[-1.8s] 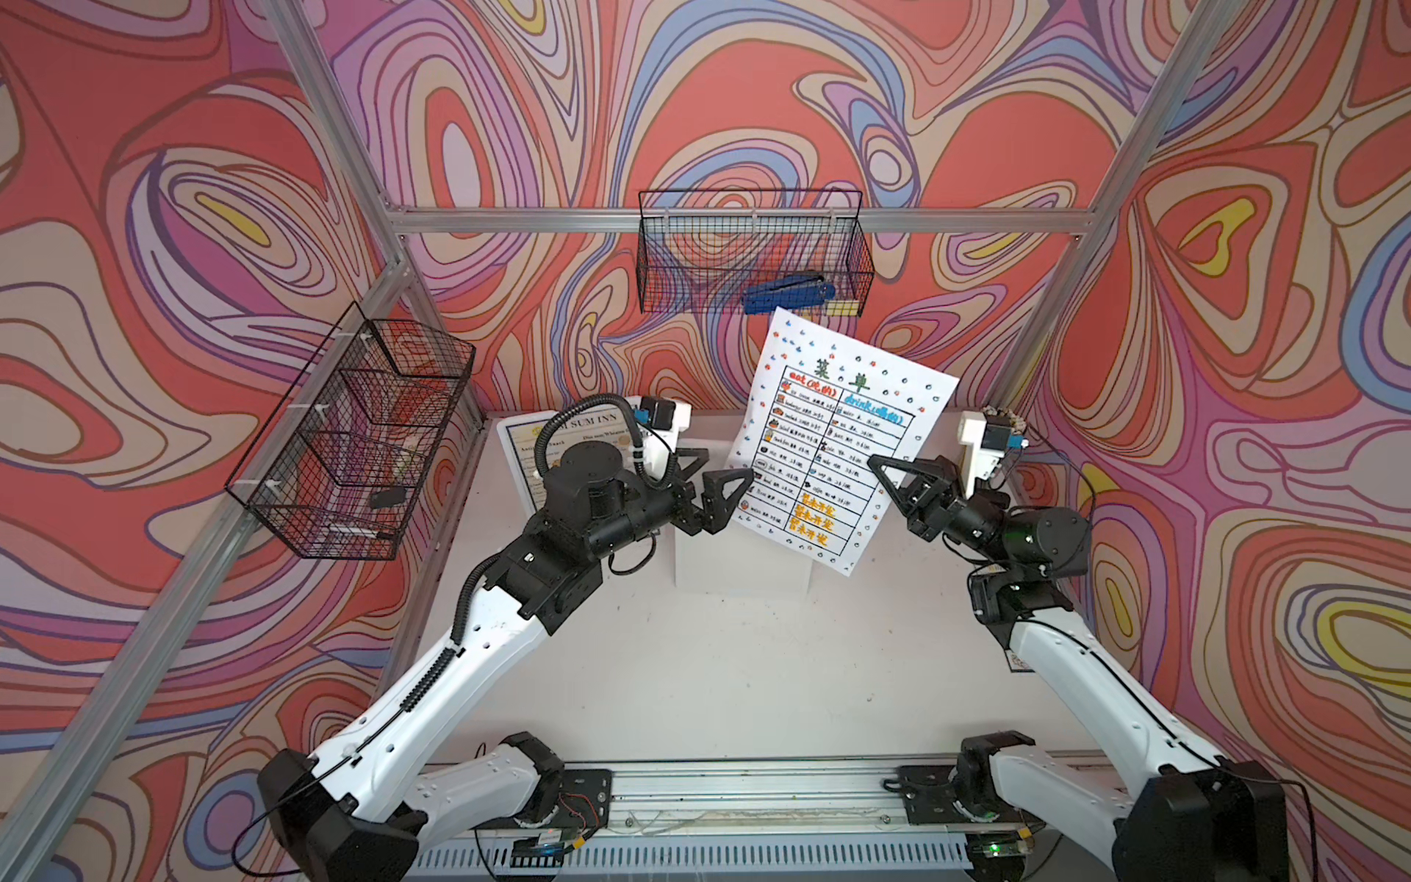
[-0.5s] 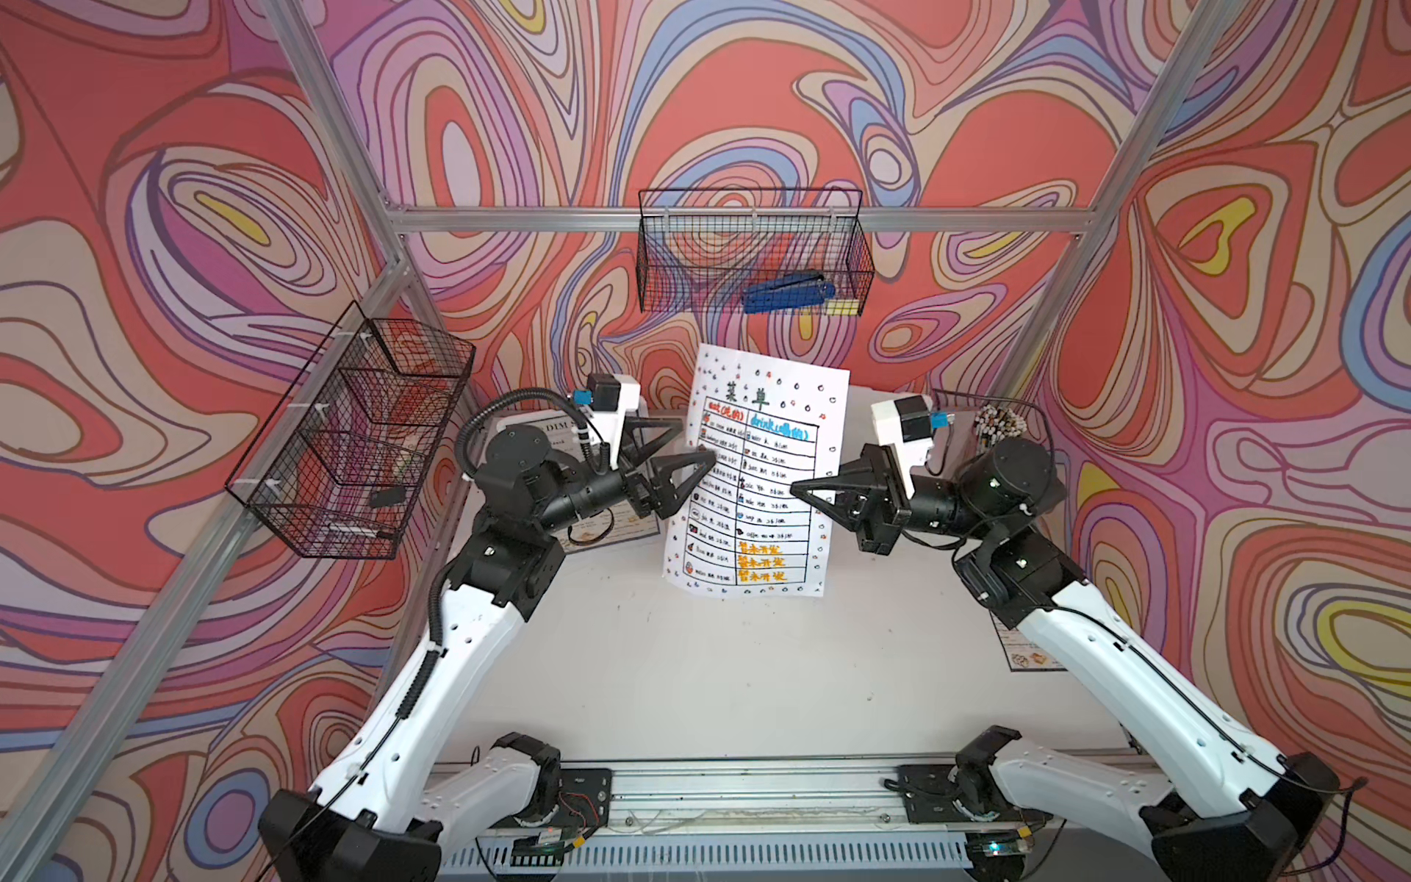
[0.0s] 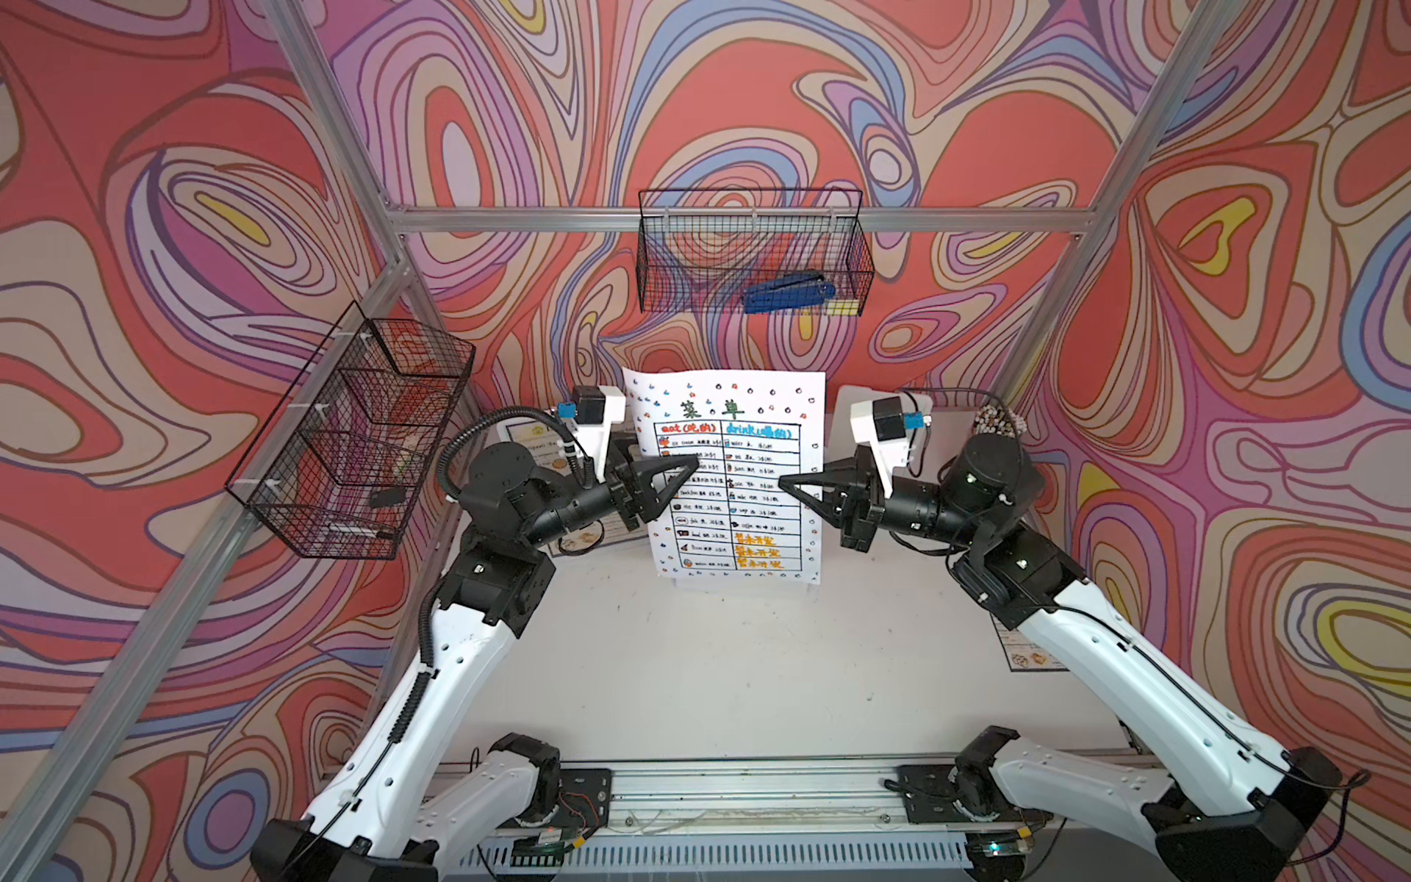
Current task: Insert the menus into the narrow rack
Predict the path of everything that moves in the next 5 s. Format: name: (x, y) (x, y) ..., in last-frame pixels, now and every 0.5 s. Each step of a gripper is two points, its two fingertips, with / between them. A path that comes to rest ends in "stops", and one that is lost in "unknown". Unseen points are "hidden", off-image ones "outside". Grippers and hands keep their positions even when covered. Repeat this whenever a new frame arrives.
white dotted menu sheet: (732, 476) (736, 462) (740, 451) (743, 441) (743, 453) (750, 388) (756, 368) (756, 373) (763, 375) (785, 364) (791, 348)
robot's left gripper: (679, 440)/(697, 460) (682, 445)/(692, 457) (681, 446)/(692, 458) (685, 449)/(692, 457) (684, 436)/(685, 437) (690, 365)/(691, 366) (686, 384)/(687, 385) (693, 381)/(694, 383) (693, 385)/(694, 386) (678, 372)/(705, 408) (662, 366)/(689, 402)
robot's right gripper: (780, 480)/(780, 480) (786, 453)/(786, 453) (790, 450)/(790, 449) (797, 438)/(797, 438) (796, 437)/(796, 436) (791, 424)/(805, 408) (807, 406)/(827, 377) (807, 378)/(818, 359) (812, 364)/(813, 363) (846, 339)/(846, 338) (853, 328)/(853, 327)

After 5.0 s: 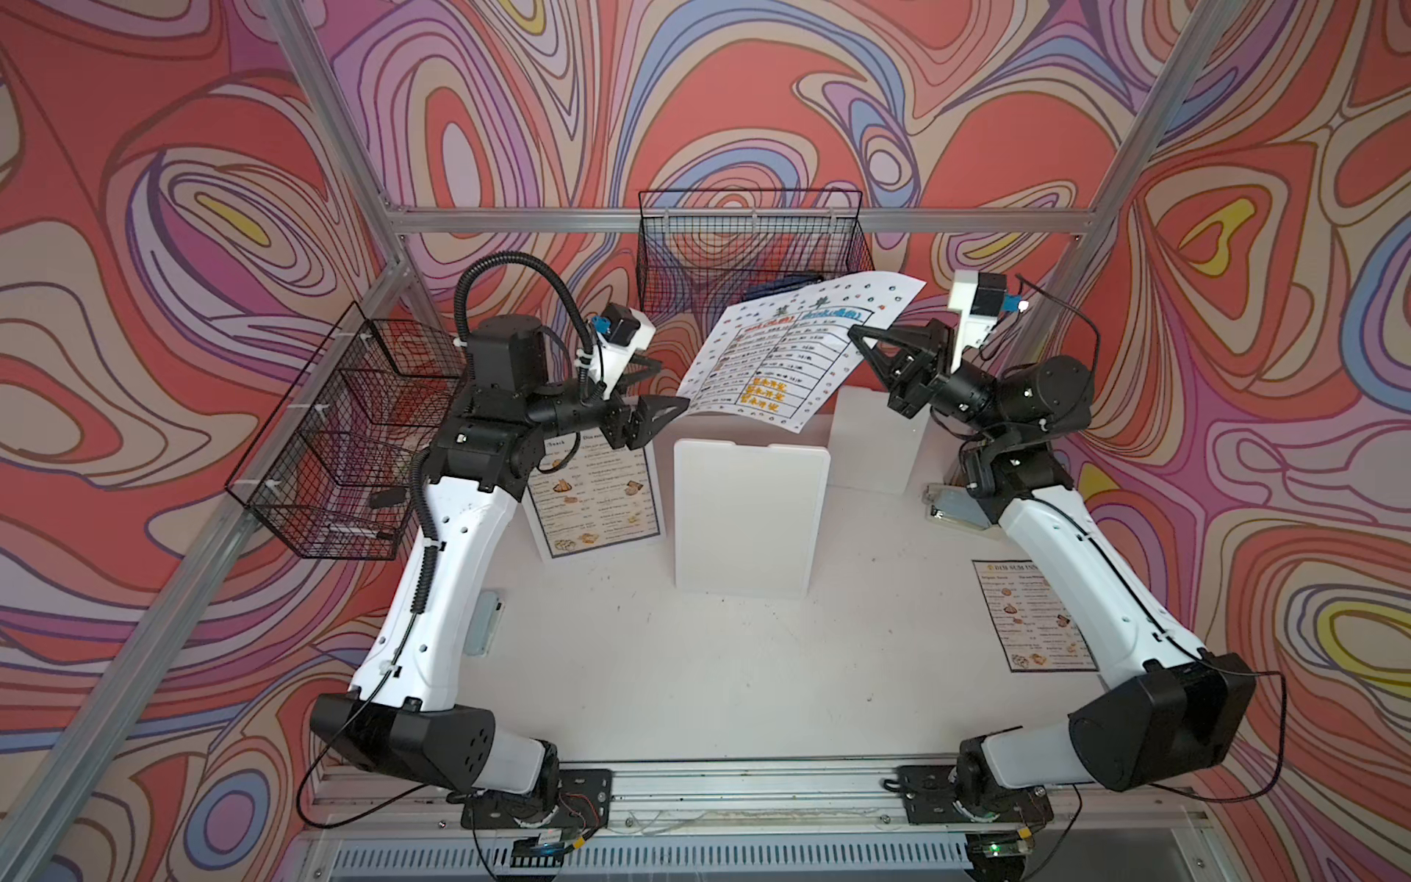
white dotted menu sheet: (791, 348) (789, 329) (785, 342) (777, 342) (771, 338) (781, 315) (804, 299) (833, 314) (786, 357) (738, 373) (722, 365)
robot's left gripper: (662, 366)/(689, 402) (675, 379)/(682, 391) (672, 371)/(673, 372) (672, 355)/(673, 356) (669, 347)/(670, 348) (666, 355)/(673, 362) (648, 385)/(673, 410) (642, 354)/(662, 370) (640, 338)/(651, 354) stops
robot's right gripper: (853, 328)/(853, 327) (861, 312)/(861, 312) (860, 314)/(860, 313) (846, 322)/(846, 322) (843, 311)/(843, 311) (852, 319)/(852, 319) (864, 307)/(865, 307) (862, 316)/(862, 315) (798, 349)/(798, 349) (777, 374)/(777, 373) (779, 374)/(779, 374)

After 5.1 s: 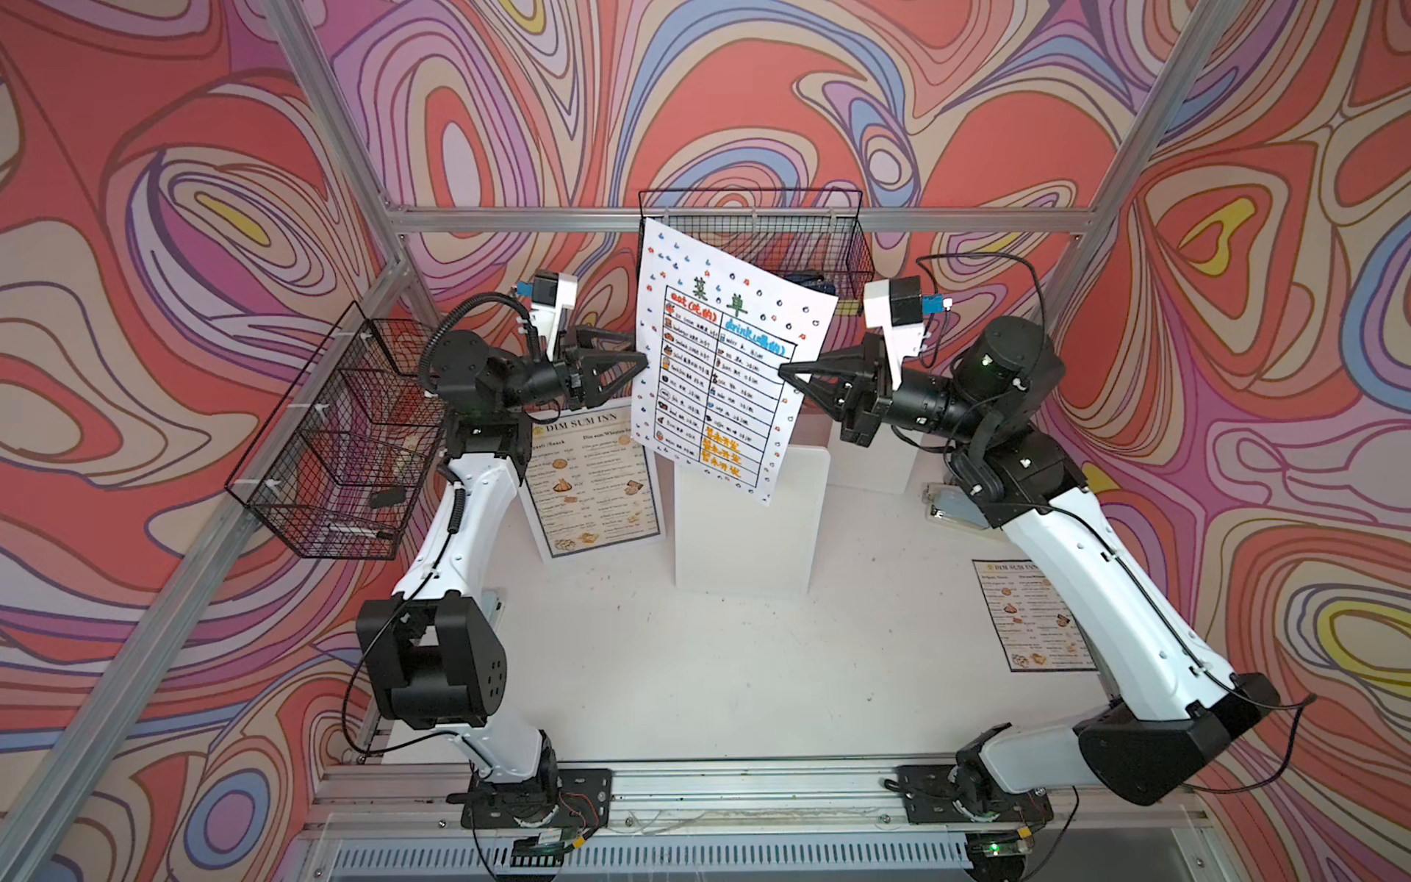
white dotted menu sheet: (719, 364) (722, 350) (721, 331) (723, 314) (723, 313) (729, 313) (732, 316) (732, 321) (741, 322) (750, 324) (753, 325)
robot's left gripper: (642, 343)/(647, 361) (648, 357)/(648, 360) (642, 350)/(642, 350) (637, 327)/(637, 328) (641, 333)/(641, 334) (649, 322)/(649, 322) (652, 308)/(652, 308) (656, 315)/(657, 315) (665, 317)/(666, 317) (673, 319)/(674, 319) (676, 315)/(677, 315)
robot's right gripper: (780, 369)/(780, 368) (781, 347)/(781, 347) (780, 346)/(780, 346) (792, 335)/(793, 335) (798, 328)/(798, 328) (799, 326)/(799, 326) (805, 322)/(805, 322) (808, 325)/(809, 325) (814, 324)/(814, 324) (824, 325)/(824, 325) (827, 325)/(828, 325)

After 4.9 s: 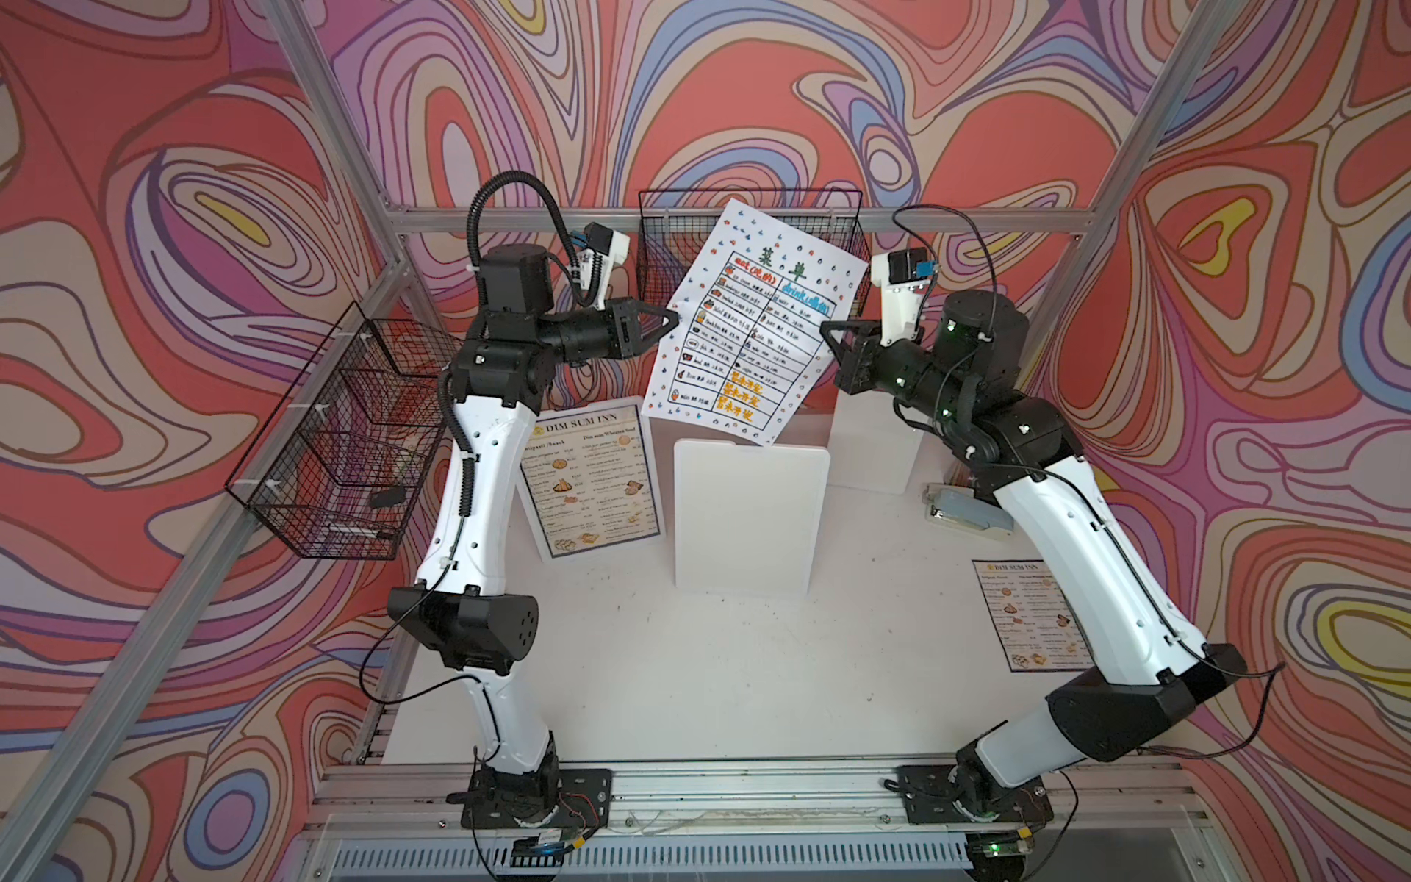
robot's left gripper: (675, 318)/(676, 318) (686, 317)/(686, 317) (689, 318)/(689, 318) (688, 317)/(689, 317) (689, 318)/(690, 317) (699, 320)/(700, 320) (705, 326)/(705, 326) (701, 321)/(702, 321) (701, 320)/(702, 320) (704, 326)/(705, 326) (694, 318)/(695, 318)

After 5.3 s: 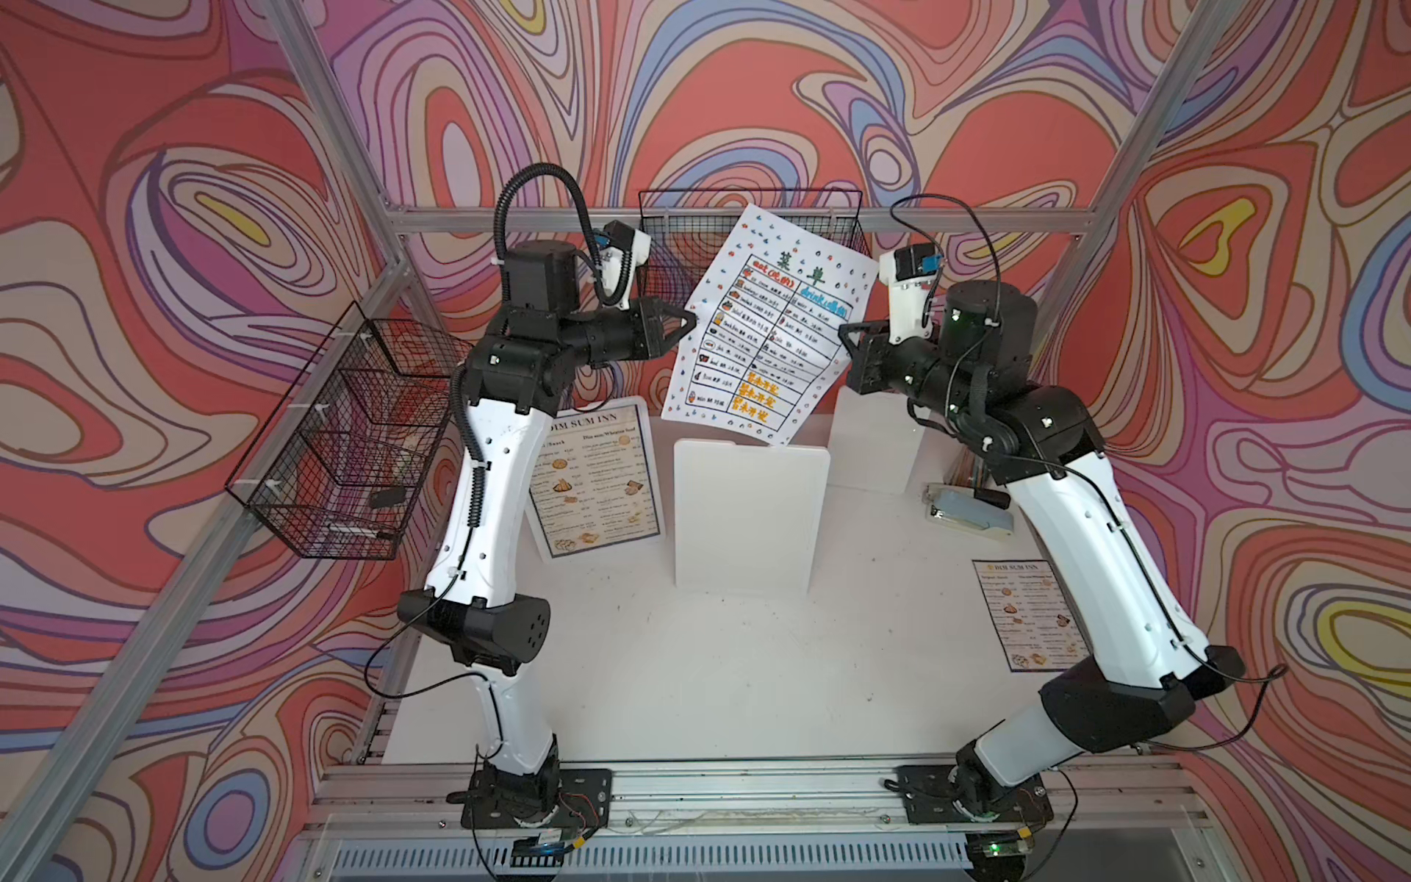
white dotted menu sheet: (767, 326) (758, 324) (743, 324) (738, 326) (741, 329) (743, 335) (745, 341) stops
robot's right gripper: (844, 329)/(844, 329) (838, 325)/(838, 325) (812, 324)/(813, 324) (812, 329)/(813, 329) (815, 331)/(816, 331) (816, 330)/(817, 330) (815, 339)/(815, 339) (824, 343)/(824, 343) stops

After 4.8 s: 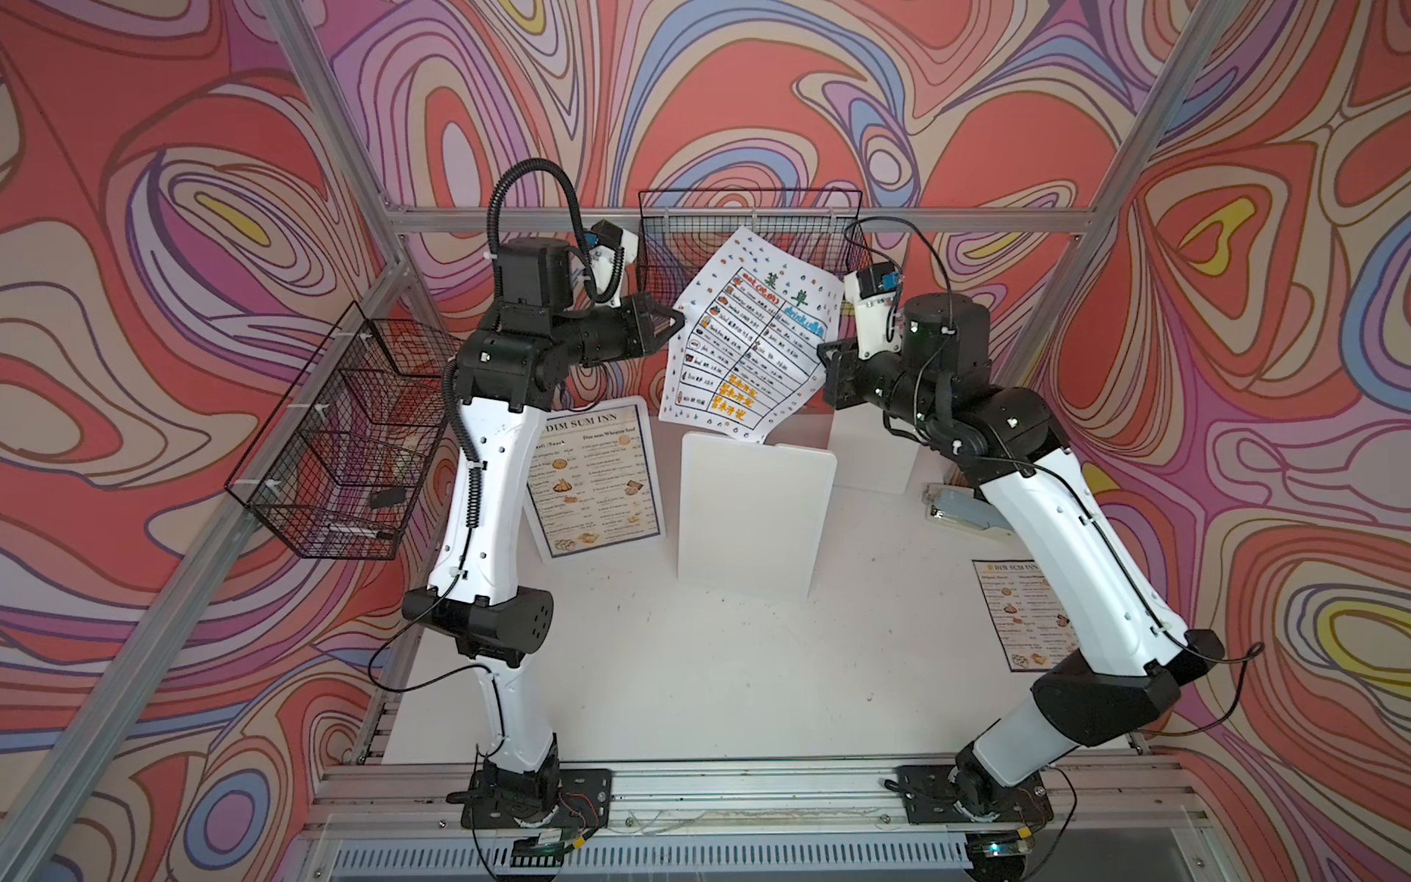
white dotted menu sheet: (752, 337) (761, 337) (767, 340) (773, 349) (778, 359) (786, 353) (781, 355) (779, 355) (787, 351) (798, 351) (809, 354)
robot's left gripper: (681, 319)/(682, 319) (688, 323)/(689, 323) (700, 326)/(701, 326) (711, 338)/(736, 337) (667, 322)/(718, 329) (655, 332)/(706, 337) (645, 324)/(694, 328) (640, 326)/(689, 329) (643, 329)/(690, 333) (646, 327)/(692, 332) (657, 331)/(699, 339)
robot's right gripper: (822, 349)/(822, 349) (834, 347)/(834, 347) (841, 348)/(842, 348) (863, 355)/(864, 354) (836, 369)/(836, 369) (851, 356)/(851, 356) (839, 352)/(839, 352) (834, 355)/(834, 355) (851, 355)/(851, 355) (859, 364)/(859, 364) (880, 367)/(881, 367)

